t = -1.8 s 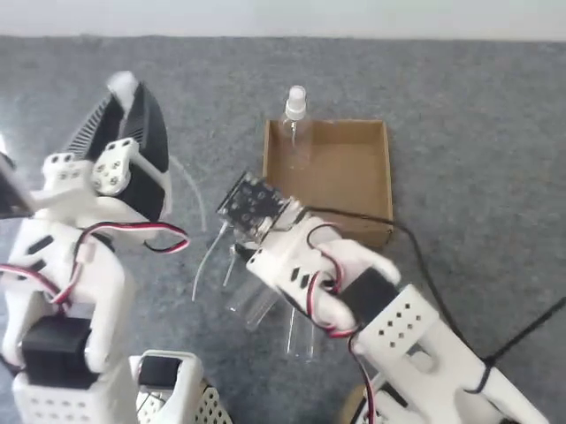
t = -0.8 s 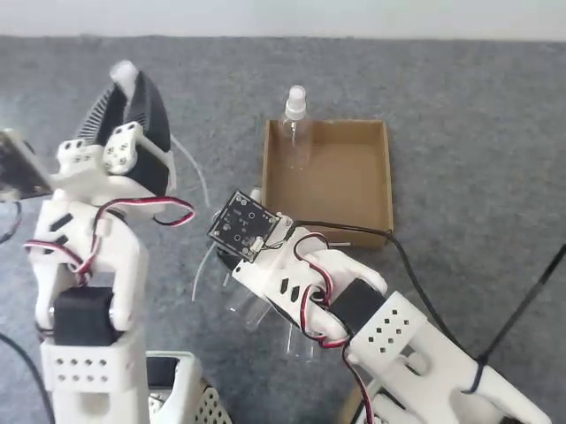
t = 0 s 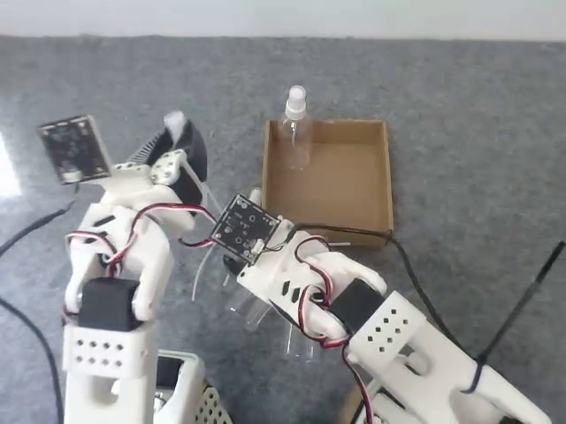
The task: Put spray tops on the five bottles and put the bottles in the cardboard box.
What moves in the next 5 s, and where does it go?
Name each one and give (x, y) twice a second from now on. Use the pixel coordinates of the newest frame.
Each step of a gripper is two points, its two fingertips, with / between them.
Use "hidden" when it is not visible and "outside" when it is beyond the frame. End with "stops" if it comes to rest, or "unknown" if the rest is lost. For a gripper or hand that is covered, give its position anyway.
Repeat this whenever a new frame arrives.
white spray top: (193, 163) (229, 179) (246, 168) (264, 157) (276, 147) (268, 142) (260, 137) (342, 95) (362, 90) (360, 98) (358, 102)
clear plastic bottle: (246, 237) (254, 224) (265, 212) (276, 200) (283, 189) (273, 187) (264, 184) (339, 138) (356, 126) (355, 131) (354, 135)
left gripper: (168, 128)/(189, 120) (207, 151)/(230, 147) (188, 157)/(223, 154) (170, 162)/(215, 162) (160, 172)/(215, 173) (188, 200)/(240, 197) (215, 227)/(266, 222) (166, 201)/(210, 196) (130, 196)/(169, 191) (124, 196)/(162, 191) (124, 196)/(162, 191)
right gripper: (224, 256)/(253, 226) (227, 230)/(248, 188) (239, 212)/(265, 176) (250, 194)/(283, 164) (257, 179)/(295, 154) (247, 175)/(287, 153) (237, 171)/(279, 152) (315, 121)/(358, 114) (337, 109)/(375, 106) (336, 115)/(372, 111) (334, 118)/(370, 114)

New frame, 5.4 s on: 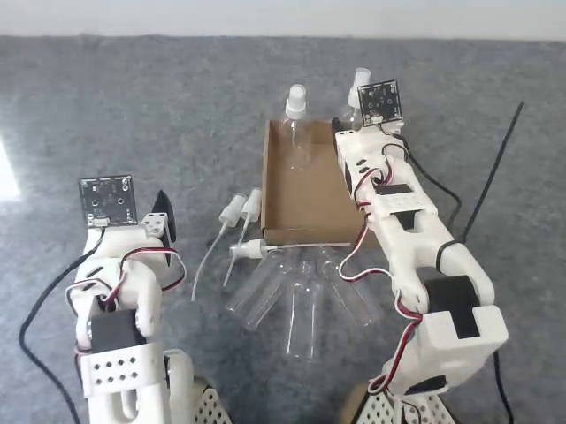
white spray top: (358, 102) (364, 107) stops
clear plastic bottle: (349, 289) (349, 289) (349, 289) (349, 289) (349, 289) (349, 289) (349, 289) hidden (380, 277) (451, 250) (497, 237)
left gripper: (124, 196)/(161, 190) (124, 196)/(162, 190) (124, 196)/(162, 190) (124, 196)/(162, 190) (124, 196)/(162, 190) (124, 196)/(162, 190) (124, 196)/(162, 191) (124, 197)/(161, 191) (126, 199)/(163, 194) (148, 206)/(182, 202) (196, 203)/(228, 206)
right gripper: (334, 118)/(371, 114) (339, 118)/(383, 114) (342, 119)/(397, 111) (337, 107)/(395, 95) (341, 118)/(399, 103) (343, 213)/(393, 193) (328, 292)/(369, 269) (339, 302)/(373, 279) (365, 299)/(395, 278) (444, 276)/(474, 260) (479, 257)/(513, 249)

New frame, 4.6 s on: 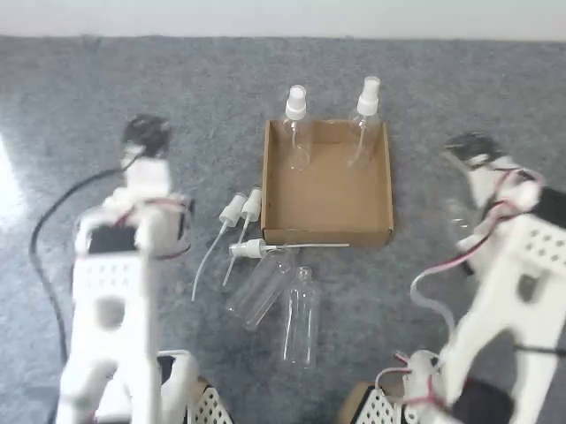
white spray top: (221, 233) (221, 233) (215, 231) (195, 228) (179, 226) (178, 226) (173, 230) (172, 207) (172, 177) (172, 147) (181, 153)
clear plastic bottle: (474, 240) (502, 237) (502, 237) hidden hidden hidden hidden hidden hidden (257, 248) (256, 248)
left gripper: (155, 208)/(188, 205) (206, 201)/(238, 207) (218, 203)/(235, 208) (199, 201)/(217, 205) (183, 200)/(201, 203) (181, 200)/(200, 203) (170, 171)/(190, 169) (158, 147)/(180, 141) (146, 126)/(172, 116) (134, 105)/(163, 92) (144, 113)/(172, 101)
right gripper: (466, 269)/(498, 254) (482, 254)/(516, 247) (482, 254)/(516, 247) (472, 239)/(505, 232) (463, 231)/(494, 223) (464, 228)/(495, 220) (435, 192)/(468, 179) (377, 205)/(410, 187) (314, 231)/(345, 208) (251, 258)/(281, 230) (238, 263)/(268, 234)

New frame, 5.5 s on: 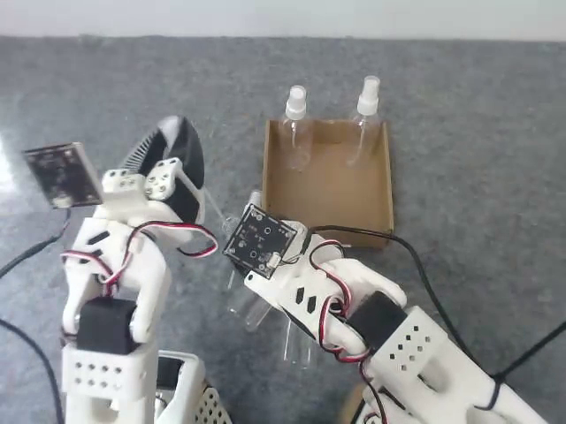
white spray top: (193, 168) (219, 198) (224, 195) (238, 195) (274, 155) (275, 106) (259, 139) (293, 110) (294, 122) (294, 132) (293, 136)
clear plastic bottle: (254, 247) (253, 246) (255, 229) (256, 232) (285, 198) (279, 151) (264, 185) (294, 154) (294, 160) (293, 166) (292, 168)
left gripper: (159, 129)/(185, 117) (195, 160)/(218, 153) (198, 163)/(223, 158) (204, 150)/(247, 151) (149, 166)/(192, 165) (218, 223)/(266, 223) (223, 225)/(269, 226) (166, 201)/(206, 198) (147, 196)/(172, 193) (131, 193)/(144, 189) (131, 193)/(144, 189)
right gripper: (237, 263)/(267, 235) (237, 262)/(267, 234) (225, 231)/(249, 193) (230, 229)/(256, 191) (259, 185)/(294, 163) (255, 136)/(295, 119) (241, 170)/(280, 148) (270, 134)/(310, 119) (274, 142)/(311, 130) (277, 149)/(311, 138) (276, 152)/(311, 142)

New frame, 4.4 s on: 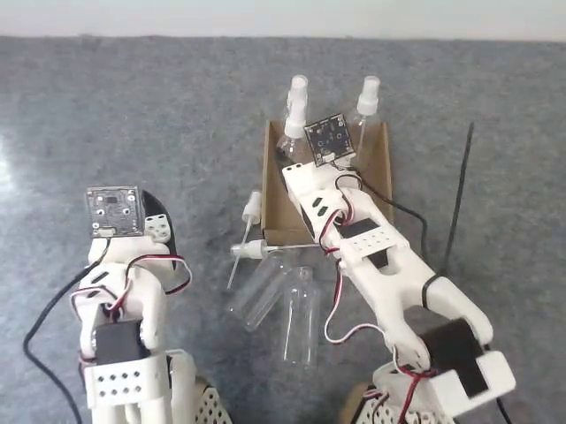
white spray top: (294, 132) (293, 135) (294, 137) (298, 138) (302, 139) stops
right gripper: (277, 148)/(311, 138) (276, 152)/(311, 141) (277, 154)/(312, 143) (280, 154)/(316, 142) (282, 154)/(319, 141) (283, 154)/(321, 141) (282, 156)/(324, 140) (281, 172)/(333, 147) (284, 211)/(335, 183) (287, 306)/(325, 278) (291, 318)/(325, 293)

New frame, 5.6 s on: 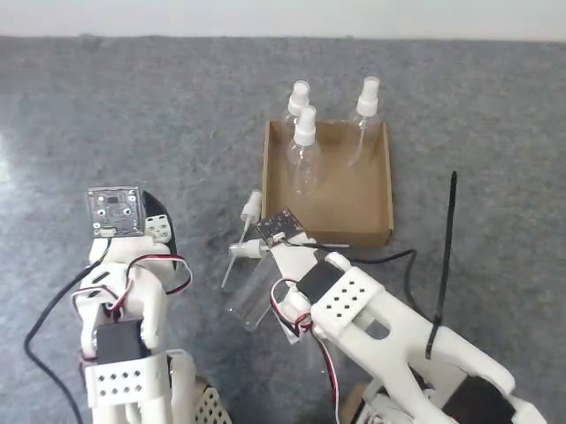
white spray top: (244, 228) (244, 228) (244, 228) (244, 228) (244, 228) (244, 228) (226, 217) (215, 207) (212, 200) (210, 193) (204, 184)
clear plastic bottle: (315, 316) (376, 300) (437, 284) hidden hidden hidden hidden hidden hidden hidden hidden
left gripper: (131, 194)/(145, 191) (137, 196)/(152, 192) (142, 197)/(159, 194) (179, 203)/(200, 203) (218, 209)/(241, 213) (229, 192)/(257, 196) (225, 191)/(244, 196) (217, 183)/(235, 188) (213, 176)/(231, 181) (212, 168)/(230, 173) (207, 158)/(225, 163)
right gripper: (296, 334)/(325, 311) (353, 317)/(386, 298) (411, 301)/(446, 284) (464, 281)/(498, 271) (470, 277)/(504, 268) (469, 277)/(503, 268) (469, 277)/(503, 268) (475, 267)/(509, 258) (480, 255)/(514, 246) (480, 251)/(512, 242) (476, 253)/(508, 244)

